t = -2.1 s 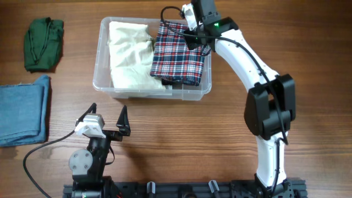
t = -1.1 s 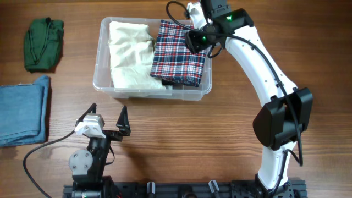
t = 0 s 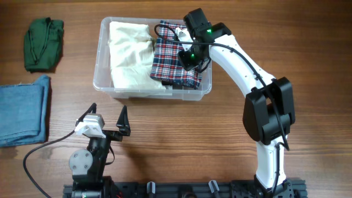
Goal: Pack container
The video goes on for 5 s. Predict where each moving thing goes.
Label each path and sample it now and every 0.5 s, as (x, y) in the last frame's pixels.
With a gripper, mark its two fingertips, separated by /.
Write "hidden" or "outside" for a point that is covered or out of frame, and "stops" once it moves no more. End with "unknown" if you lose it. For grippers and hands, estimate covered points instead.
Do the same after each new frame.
robot's left gripper: (96, 104)/(124, 106) (96, 104)/(124, 106) (96, 104)/(124, 106) (96, 104)/(124, 106) (96, 104)/(124, 106) (96, 104)/(124, 106) (96, 104)/(124, 106) (96, 104)/(124, 106) (97, 104)/(125, 106) (93, 99)/(122, 101) (86, 70)/(116, 65)
robot's right gripper: (184, 64)/(186, 63) (178, 42)/(189, 35) (179, 27)/(183, 24) (179, 36)/(179, 35) (175, 38)/(181, 35) (169, 37)/(190, 24) outside (275, 3)/(305, 13) (285, 7)/(315, 19) stops

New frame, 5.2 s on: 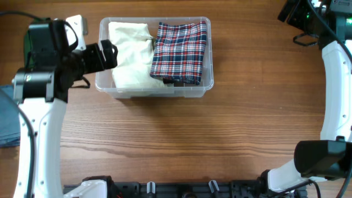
dark green cloth: (43, 45) (43, 45) (43, 45) (43, 45) (43, 45) (43, 45) (43, 45) (43, 44) (44, 41) (46, 38) (56, 17)
robot's left gripper: (86, 55)/(116, 49) (58, 44)/(88, 34) (30, 46)/(59, 36) (27, 42)/(56, 40) (38, 45)/(64, 47) (45, 47)/(70, 50) (32, 46)/(57, 50) (35, 46)/(53, 49) (44, 50)/(44, 50) (42, 35)/(43, 36) (47, 8)/(48, 8)

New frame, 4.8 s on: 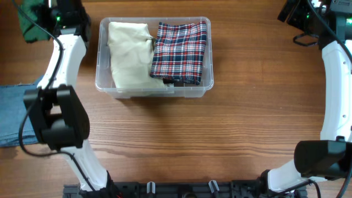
dark green cloth: (39, 19) (83, 15) (166, 26) (180, 60) (187, 71) (186, 73) (184, 71) (182, 71) (180, 72) stops
robot's left gripper: (35, 9)/(37, 9) (83, 8)/(84, 8) (149, 25)/(151, 25) (173, 62)/(175, 63) (182, 71)/(183, 72) (178, 70)/(179, 71) (177, 69)/(178, 70) (170, 75)/(171, 75) (172, 80)/(173, 81) (167, 76)/(176, 83) (164, 60)/(176, 71)

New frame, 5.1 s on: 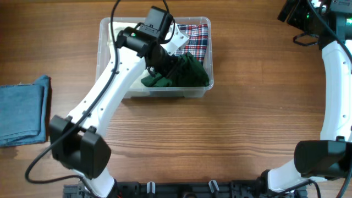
robot's left gripper: (163, 58)/(176, 69) (159, 54)/(172, 65) (159, 51)/(174, 63) (166, 57)/(179, 68) (181, 61)/(183, 62) (197, 73)/(197, 73) (198, 80)/(198, 80) (196, 83)/(196, 83) (197, 75)/(197, 75) (174, 65)/(174, 65) (148, 65)/(148, 65)

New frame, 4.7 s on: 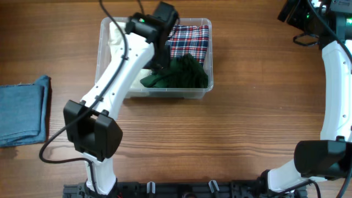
robot's left gripper: (154, 65)/(154, 65) (148, 69)/(148, 69) (153, 73)/(153, 73) (161, 74)/(161, 74) (162, 77)/(162, 77) (156, 64)/(163, 64) (90, 54)/(105, 48) (67, 70)/(87, 63) (55, 90)/(75, 83) (47, 101)/(66, 95) (31, 106)/(54, 97)

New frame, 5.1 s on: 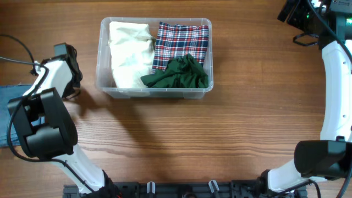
folded blue denim: (21, 113) (21, 113) (20, 115) (18, 117) (25, 101) (35, 83) (43, 61) (61, 41) (105, 32) (137, 31) (151, 35)
robot's left gripper: (33, 107)/(56, 98) (31, 115)/(55, 107) (20, 117)/(42, 110) (29, 125)/(30, 125) (36, 119)/(37, 118) (45, 88)/(46, 88) (42, 77)/(43, 77) (53, 59)/(54, 59) (101, 29)/(102, 29) (140, 37)/(140, 37) (153, 36)/(154, 36)

